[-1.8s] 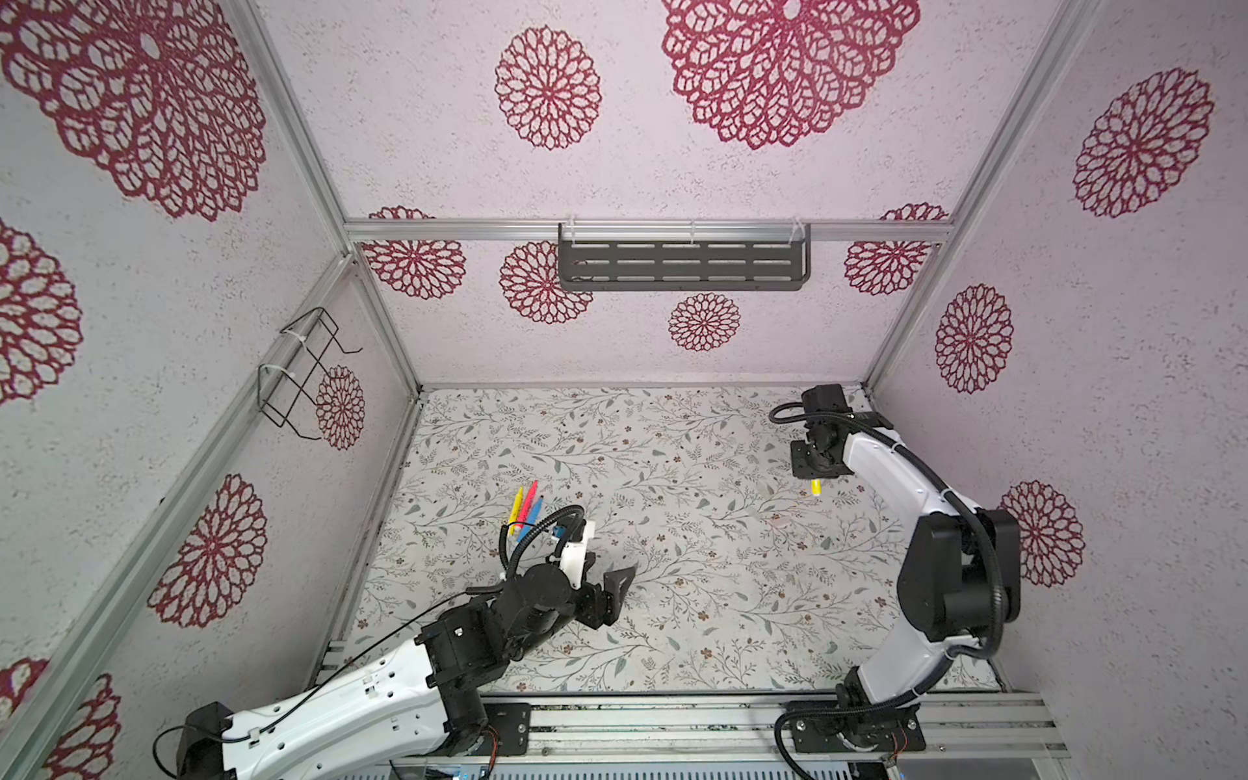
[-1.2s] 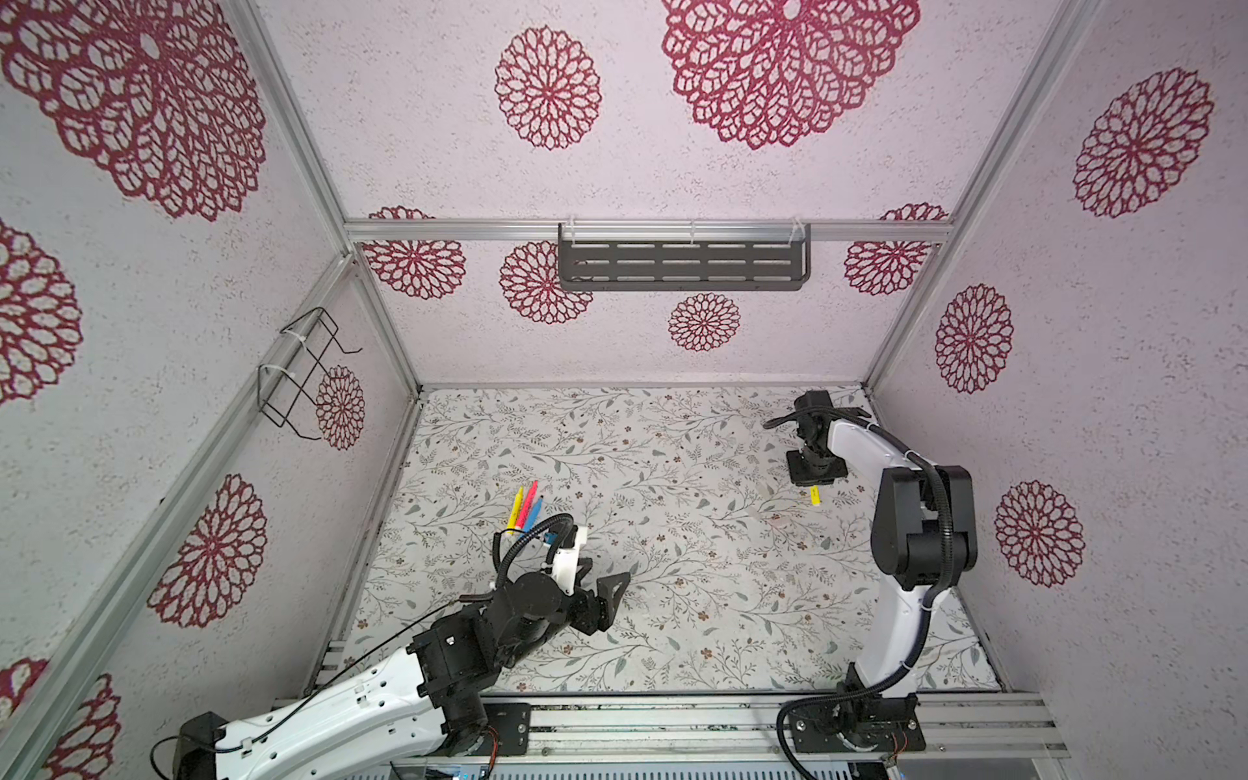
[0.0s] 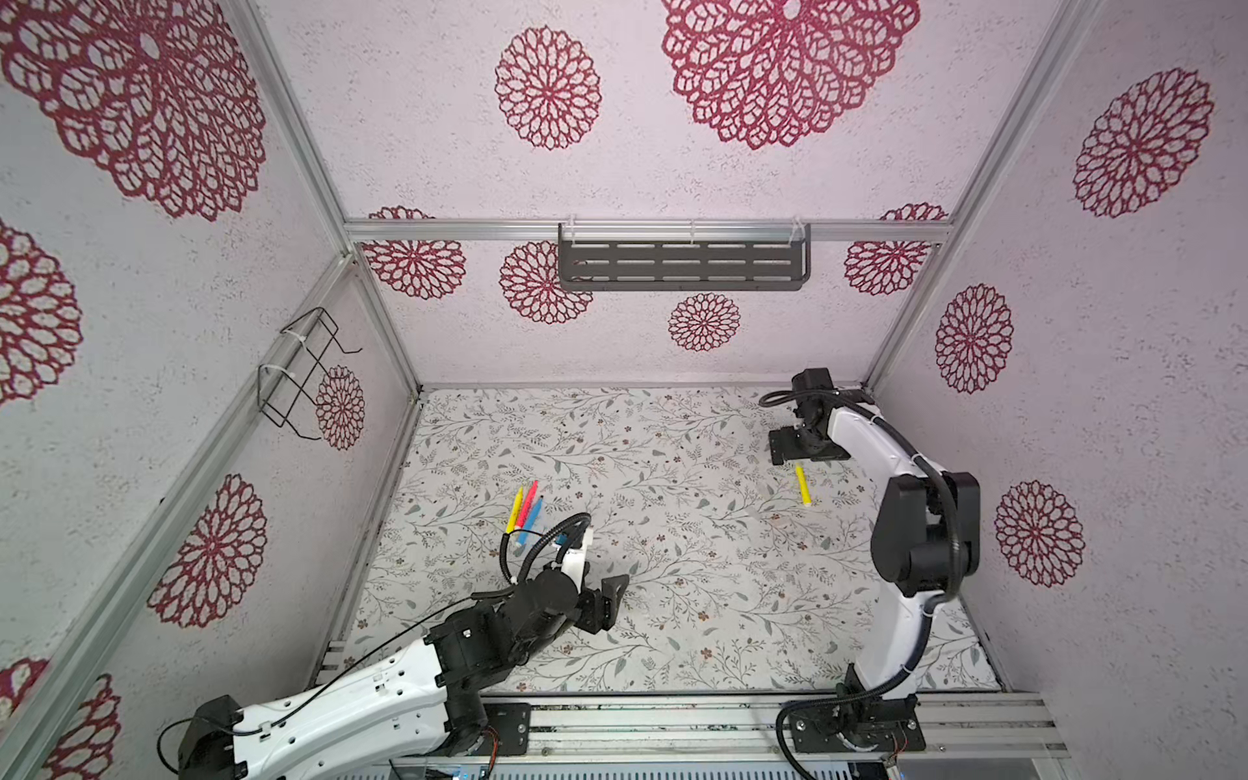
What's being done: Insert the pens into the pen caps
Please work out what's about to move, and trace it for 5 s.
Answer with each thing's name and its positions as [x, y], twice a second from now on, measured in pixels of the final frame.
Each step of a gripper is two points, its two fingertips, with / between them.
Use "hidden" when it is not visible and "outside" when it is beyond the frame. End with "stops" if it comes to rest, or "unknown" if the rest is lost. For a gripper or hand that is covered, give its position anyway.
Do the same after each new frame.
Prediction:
robot's left gripper: [591, 568]/[627, 581] [569, 537]/[603, 538] [529, 525]/[560, 518] [516, 534]/[546, 526] [514, 539]/[542, 530] [515, 540]/[540, 532] [517, 536]/[540, 529] [519, 540]/[541, 533] [531, 537]/[544, 534] [554, 540]/[561, 539] [594, 565]/[601, 565]
robot's right gripper: [779, 458]/[826, 454] [762, 401]/[805, 409] [753, 431]/[786, 433] [731, 472]/[760, 473] [729, 484]/[755, 485] [731, 488]/[754, 488] [732, 489]/[754, 488] [737, 490]/[756, 490] stops

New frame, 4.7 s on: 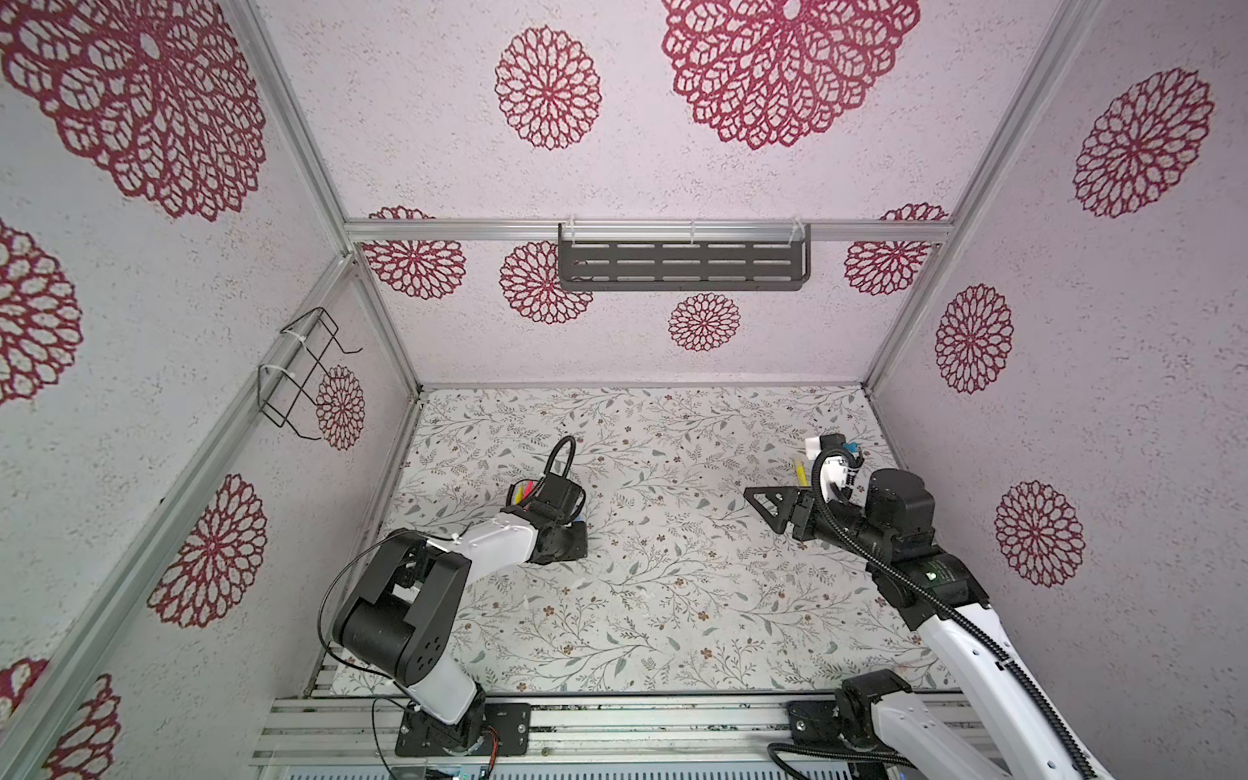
blue pen: hidden hidden hidden hidden [630, 546] [636, 539] [645, 531] stops
robot's left gripper: [571, 548]/[578, 547] [602, 572]/[610, 573] [599, 573]/[614, 576] [611, 570]/[617, 571] [616, 569]/[622, 571] [629, 558]/[635, 559] [637, 553]/[643, 555] [643, 556]/[649, 558] stops
robot's right gripper: [746, 492]/[766, 492] [748, 491]/[768, 491] [751, 491]/[773, 491] [753, 494]/[777, 495] [750, 498]/[776, 499] [735, 517]/[756, 521] [697, 531]/[715, 532] [665, 539]/[682, 537] [643, 541]/[659, 538] [637, 538]/[648, 537] [639, 536]/[644, 536]

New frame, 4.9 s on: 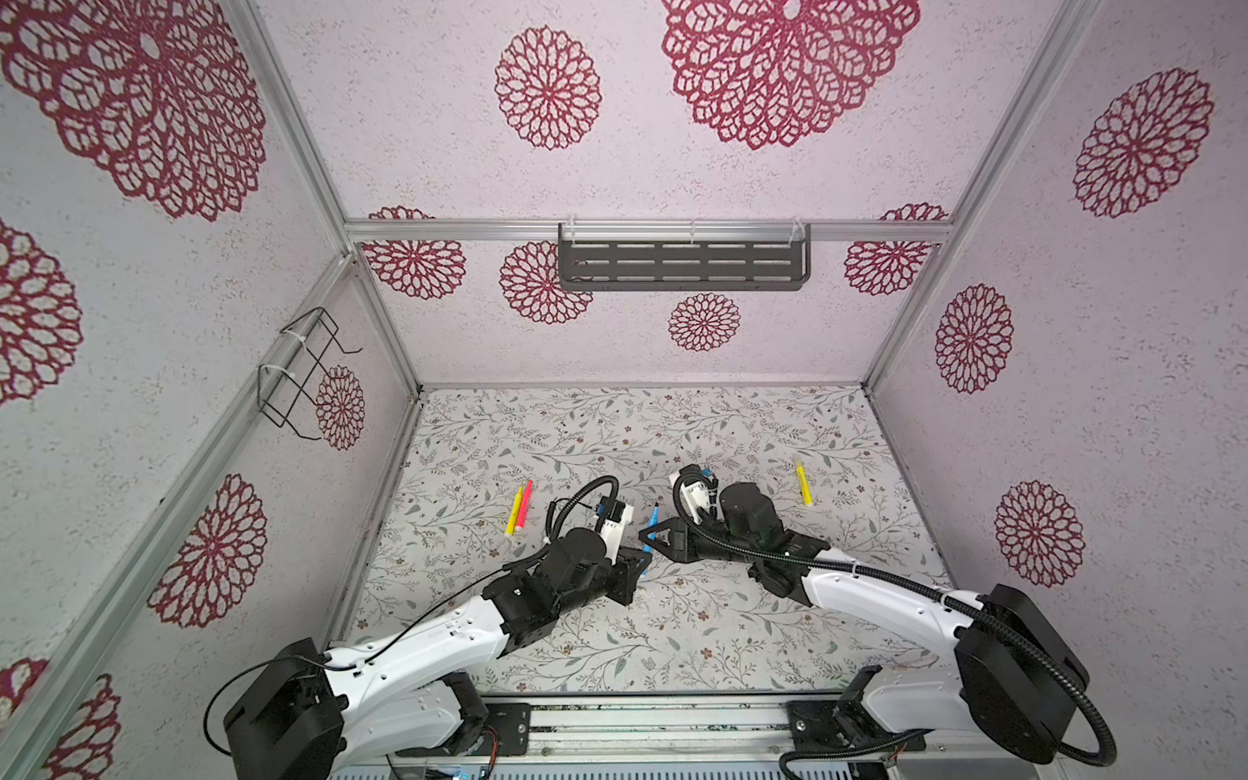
blue pen: [649, 534] [648, 536] [647, 538] [639, 541] [631, 544] [626, 546] stops
robot's left gripper: [644, 557]/[650, 559] [645, 566]/[657, 572] [646, 566]/[653, 569] [635, 564]/[641, 566] [631, 570]/[638, 572] stops
robot's right gripper: [640, 536]/[644, 535] [638, 538]/[643, 537] [639, 538]/[644, 538] [653, 533]/[684, 524] [723, 494]/[765, 495] [736, 500]/[771, 505] [730, 502]/[762, 506] [730, 506]/[762, 510] [731, 513]/[761, 517] [731, 516]/[760, 519] [737, 508]/[758, 510]

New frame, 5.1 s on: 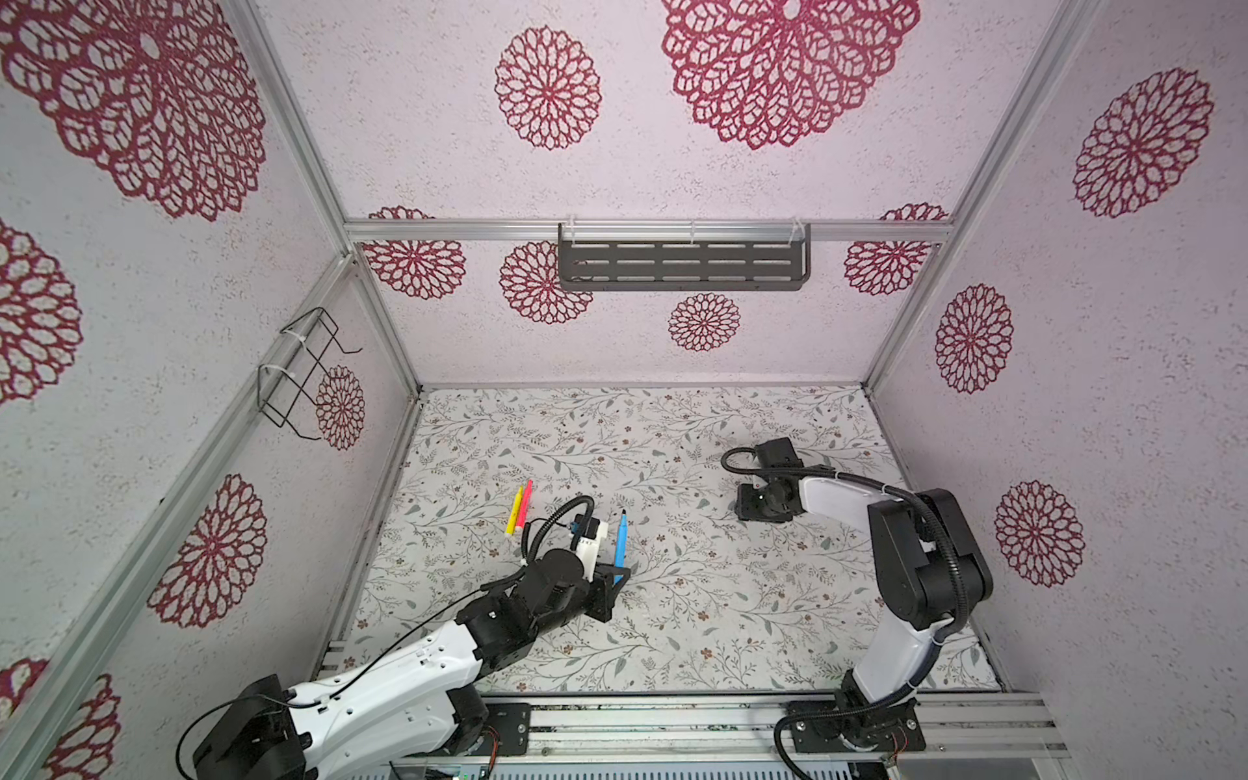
blue pen: [620, 546] [616, 544] [614, 542] [618, 539] [637, 536] [662, 533] stops
clear pen cap: [737, 525] [737, 525] [733, 523] [706, 485] [698, 467] [687, 465] [678, 470] [672, 477] [668, 481] [667, 485] [667, 493]
robot's left gripper: [621, 571]/[628, 573] [619, 569]/[625, 571] [616, 567]/[622, 569] [618, 565]/[625, 567] [643, 565]/[649, 568] [669, 556]/[675, 560] stops
robot's right gripper: [737, 509]/[758, 511] [737, 514]/[749, 514] [735, 513]/[741, 513] [704, 474]/[708, 473] [697, 462]/[699, 460] [685, 460]/[687, 457] [676, 467]/[677, 464] [669, 474]/[671, 471] [664, 478]/[665, 474] [663, 480]/[664, 476] [664, 490]/[665, 487]

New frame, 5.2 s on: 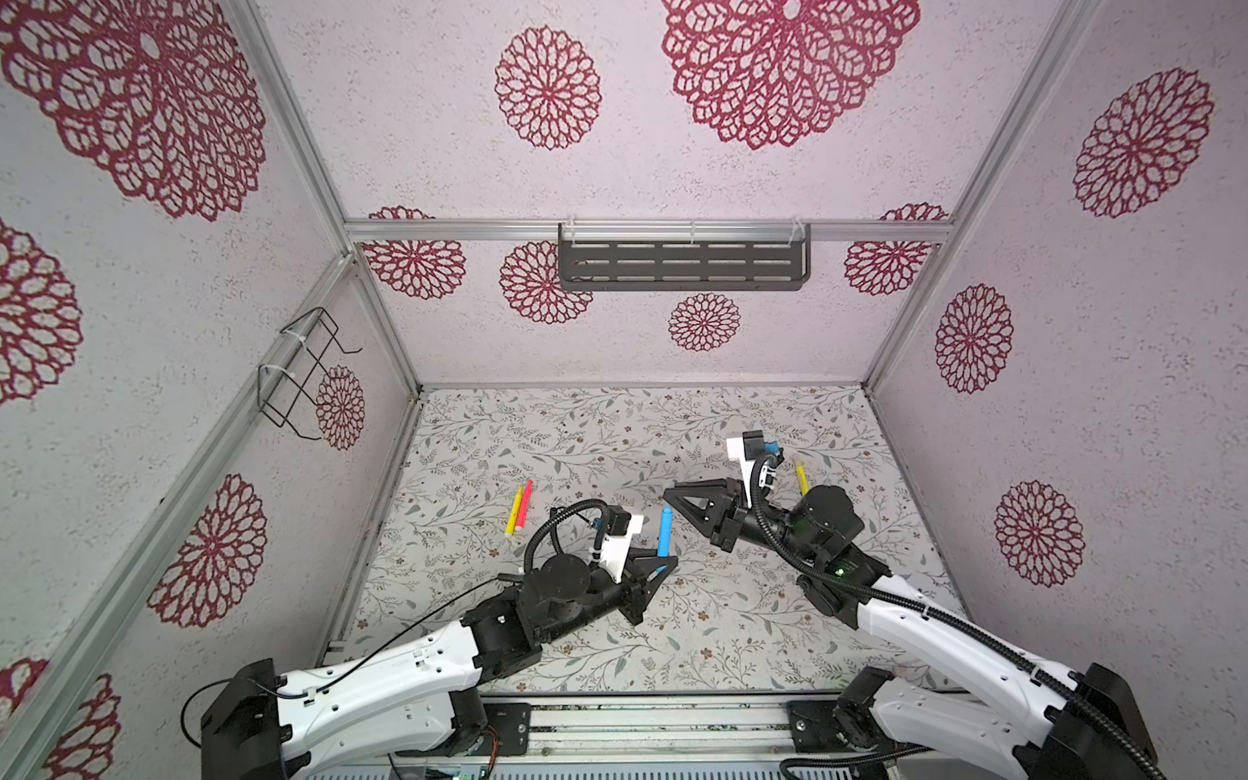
blue pen: [665, 532] [669, 532] [670, 528] [669, 521] [676, 533] [677, 534] [678, 536] [679, 538] [675, 542] [669, 555] [665, 561]
clear pen cap: [667, 495] [673, 497] [673, 493] [671, 488] [682, 504] [683, 505] [686, 507] [686, 509] [685, 514] [677, 529] [675, 536]
robot's right gripper: [664, 494]/[665, 490] [669, 500]/[670, 495] [685, 529]/[684, 494] [693, 507]/[704, 474] [671, 477]/[691, 453] [663, 477]/[676, 462] [662, 480]/[669, 473] [661, 485]/[665, 480] [658, 491]/[662, 486] [652, 506]/[656, 501] [649, 511]/[653, 506]

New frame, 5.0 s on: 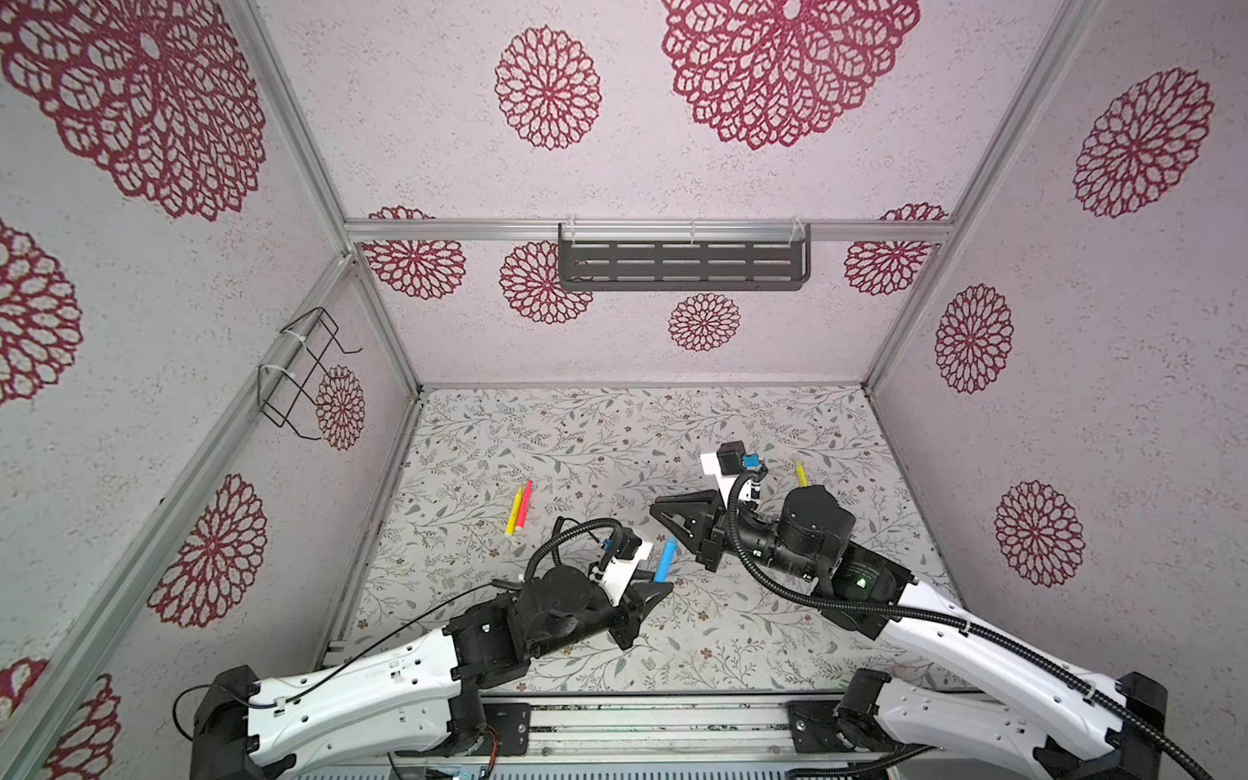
blue pen: [665, 562] [661, 564] [658, 567] [655, 571] [651, 576] [649, 574] [648, 560] [648, 546] [645, 533] [649, 527] [657, 528]
clear pen cap: [675, 536] [669, 539] [665, 543] [664, 547] [662, 551] [660, 548] [656, 532] [653, 517] [647, 504] [650, 497] [659, 497]
robot's left gripper: [664, 577]/[670, 584] [660, 581]/[665, 587] [655, 584]/[661, 591] [653, 586]/[659, 593] [651, 589]/[656, 597] [649, 593]/[655, 600] [645, 595]/[651, 602] [653, 568]/[659, 574] [652, 545]/[658, 551] [657, 547]/[664, 553] [663, 548]/[669, 554]
robot's right gripper: [649, 512]/[653, 506] [644, 517]/[648, 511] [640, 523]/[644, 517] [638, 526]/[642, 521] [636, 531]/[640, 526] [634, 535]/[637, 530] [627, 537]/[631, 532] [626, 567]/[644, 544] [657, 603]/[673, 577] [677, 591]/[693, 562] [657, 570]/[676, 543]

